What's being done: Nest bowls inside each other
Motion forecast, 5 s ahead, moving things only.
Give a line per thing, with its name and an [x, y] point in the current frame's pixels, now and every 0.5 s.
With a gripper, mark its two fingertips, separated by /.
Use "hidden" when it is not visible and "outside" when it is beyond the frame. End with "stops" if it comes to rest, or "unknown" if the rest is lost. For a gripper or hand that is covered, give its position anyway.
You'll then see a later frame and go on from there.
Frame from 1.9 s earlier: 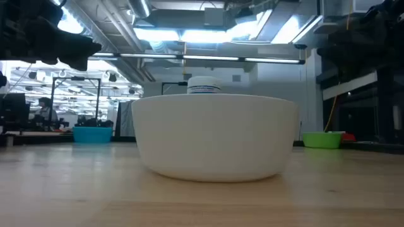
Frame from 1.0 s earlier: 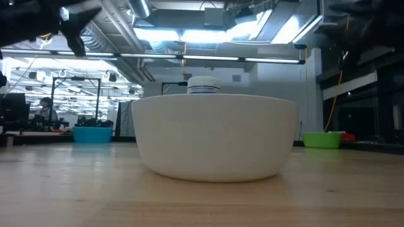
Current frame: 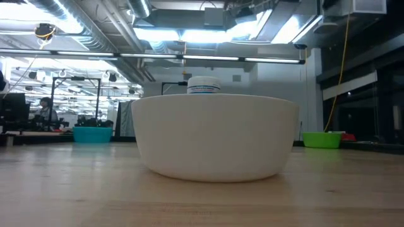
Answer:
green bowl: [322, 140] [322, 140] [322, 140] [322, 140] [322, 140] [303, 114] [267, 88] [231, 61] [223, 55] [222, 88] [221, 108]
robot's right gripper: [324, 12]/[325, 13] [310, 85]/[312, 86] [313, 119]/[315, 118] [308, 130]/[311, 130] [310, 139]/[311, 138] [295, 105]/[295, 105] outside [220, 34]/[220, 34] [215, 35]/[215, 35] [210, 64]/[210, 64] [210, 95]/[210, 95]

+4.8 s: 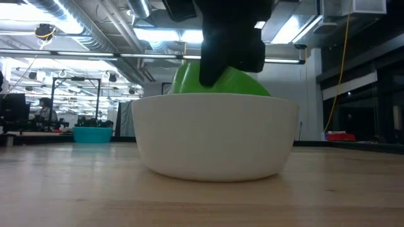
white bowl: [215, 137] [215, 137] [216, 137] [216, 137] [216, 137] [216, 137] [216, 137] [216, 137] [219, 135] [228, 134] [237, 137]
purple bowl: hidden hidden hidden hidden hidden hidden hidden hidden [317, 49] [249, 78] [242, 96]
robot's right gripper: [210, 95]/[210, 95] [205, 83]/[210, 96] [219, 84]/[223, 96] outside outside outside outside outside [270, 9]/[270, 9] [232, 74]/[232, 74] [213, 96]/[227, 112]

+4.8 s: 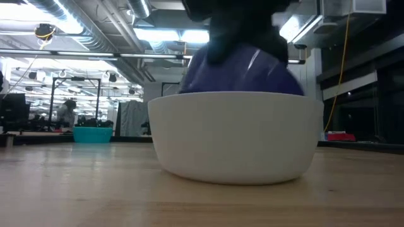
white bowl: [235, 137] [240, 137] [245, 137] [263, 138] [263, 138] [266, 138] [270, 138] [273, 138] [273, 138] [271, 138] [270, 138]
purple bowl: [242, 93] [243, 101] [244, 109] [271, 76] [270, 95] [272, 97] [274, 99] [275, 100] [270, 98] [269, 103] [258, 115]
robot's right gripper: [211, 76]/[219, 91] [199, 91]/[215, 109] [230, 113]/[231, 113] [257, 76]/[257, 76] [257, 83]/[261, 91] [247, 91]/[253, 96] [265, 91]/[265, 91] [255, 86]/[256, 87] [241, 87]/[252, 94] [252, 95]/[252, 95] [232, 97]/[237, 101]

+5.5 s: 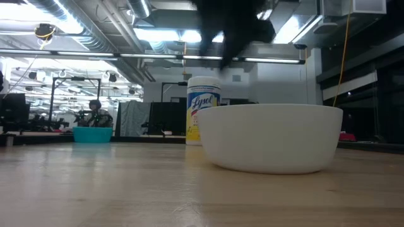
red bowl: hidden hidden hidden hidden hidden hidden hidden [62, 26] [231, 33] [238, 71] [245, 109]
robot's left gripper: outside outside outside outside outside outside outside [130, 28]/[130, 28] [212, 65]/[212, 65] [227, 94]/[227, 93] [224, 98]/[232, 88]
robot's right gripper: [202, 63]/[219, 74] outside outside outside outside outside outside outside outside outside outside

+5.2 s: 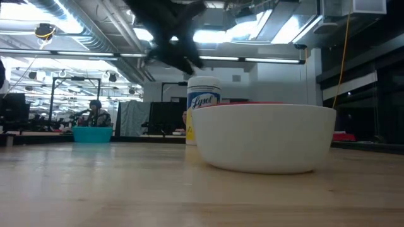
translucent teal bowl: [92, 135] [92, 135] [92, 135] [99, 134] [126, 108] [180, 54] [223, 44] [242, 62] [248, 83] [248, 93] [248, 101]
robot's left gripper: [195, 74]/[203, 69] [102, 84]/[105, 84] [96, 116]/[99, 117] [110, 130]/[114, 131] [138, 120]/[138, 120] [180, 17]/[180, 17] [230, 40]/[230, 40] [248, 33]/[248, 33] [248, 44]/[248, 27] [252, 42]/[252, 19] [251, 82]/[251, 80]

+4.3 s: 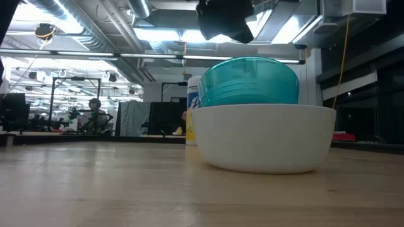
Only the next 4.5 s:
translucent teal bowl: [249, 90] [248, 98] [247, 106] [246, 115] stops
robot's left gripper: [250, 41]/[250, 17] [251, 70]/[251, 57] [250, 83]/[250, 83] [256, 87]/[257, 83] outside outside [124, 8]/[123, 5] [111, 31]/[110, 28] [114, 43]/[114, 41] [115, 43]/[114, 41]
robot's right gripper: outside outside outside outside outside outside outside outside [357, 9]/[349, 15] [376, 2]/[360, 11]

